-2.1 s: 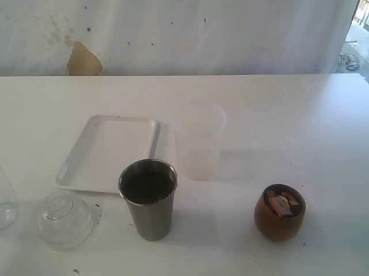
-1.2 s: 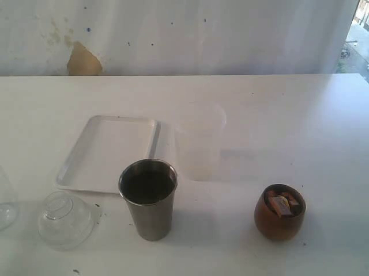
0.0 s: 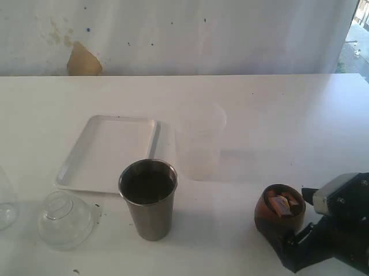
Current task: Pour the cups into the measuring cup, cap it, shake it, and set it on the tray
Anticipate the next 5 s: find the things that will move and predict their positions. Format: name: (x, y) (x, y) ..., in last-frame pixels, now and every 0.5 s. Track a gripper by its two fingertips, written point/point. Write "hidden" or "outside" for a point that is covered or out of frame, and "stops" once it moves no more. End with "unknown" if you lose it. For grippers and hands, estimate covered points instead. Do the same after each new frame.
brown wooden cup: (280, 212) (280, 212) (280, 212) (279, 210) (276, 200) (275, 174) (249, 95) hidden hidden hidden hidden
brown and gold pieces: (282, 205) (282, 205) (282, 205) (281, 203) (279, 194) (279, 167) (254, 84) hidden hidden hidden hidden
robot's right gripper: (258, 222)/(301, 193) (249, 213)/(290, 190) (250, 212)/(290, 192) (246, 212)/(286, 195) (250, 208)/(279, 194) (242, 190)/(270, 177) (219, 106)/(254, 91) outside/(46, 32) outside/(9, 66) outside/(2, 64) outside

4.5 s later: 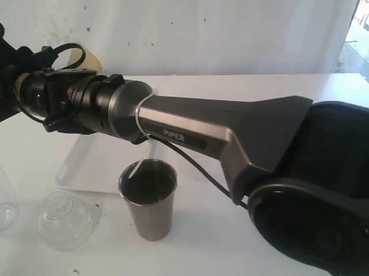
robot's right gripper: outside/(2, 64) outside outside outside outside outside outside outside outside outside outside

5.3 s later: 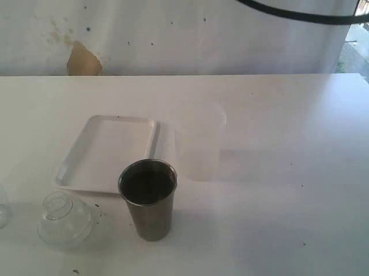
brown wooden cup: hidden hidden hidden hidden hidden hidden hidden hidden (306, 109) (311, 146) (281, 132)
clear measuring shaker cup: (0, 201) (3, 164) (82, 45) (212, 131) (240, 218) stops
brown and gold pieces: hidden hidden hidden hidden hidden hidden hidden hidden (298, 110) (303, 151) hidden
robot's left gripper: outside outside (66, 30)/(70, 30) (206, 126)/(210, 128) (222, 181)/(233, 191) (225, 92)/(253, 110) (106, 43)/(107, 44) outside outside outside outside
robot's right gripper: outside outside outside outside outside outside outside (285, 23)/outside (290, 125)/(309, 66) (302, 172)/(309, 110) (278, 157)/(273, 100)

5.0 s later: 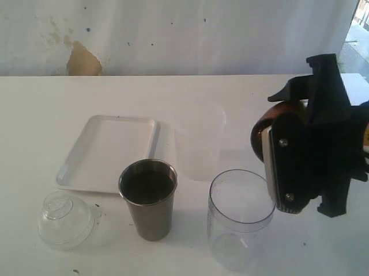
brown wooden cup: (281, 132) (262, 129) (256, 134) (248, 136) (246, 138) (244, 142) (243, 146) (236, 140) (229, 134) (217, 126) (244, 30)
brown and gold pieces: hidden hidden (255, 150) (248, 151) (248, 153) (241, 192) (232, 241) (232, 243) stops
robot's right gripper: (278, 157)/(273, 100) (263, 149)/(250, 96) (263, 150)/(241, 103) (252, 147)/(224, 105) (252, 145)/(221, 107) (245, 147)/(211, 113) (253, 147)/(215, 119) (244, 140)/(205, 113) (244, 134)/(204, 113) (211, 144)/(203, 89) (216, 51)/(260, 14)

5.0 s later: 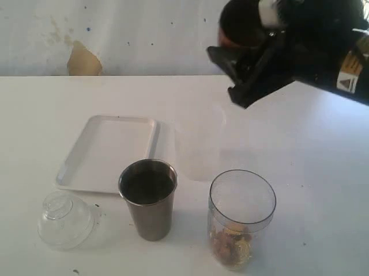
brown wooden cup: (244, 30) (275, 92) (252, 115) (248, 116) stops
robot's left gripper: outside outside outside outside outside (7, 158)/(38, 197) (82, 200)/(122, 254) (52, 171)/(109, 199) (40, 161)/(101, 187) stops
robot's right gripper: (216, 51)/(260, 14) (247, 98)/(282, 92) (232, 117)/(260, 113) (227, 111)/(264, 106) (240, 65)/(285, 60) outside outside outside outside stops

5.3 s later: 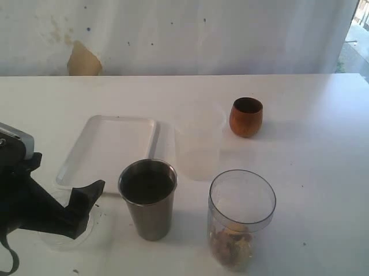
robot's left gripper: (41, 161)/(101, 187) (40, 161)/(101, 187) (40, 161)/(101, 187) (44, 169)/(104, 186) (52, 175)/(110, 201) (82, 197)/(127, 245) (94, 197)/(135, 245) (22, 154)/(84, 184) outside/(65, 160) (43, 147)/(80, 248) (46, 174)/(93, 234)

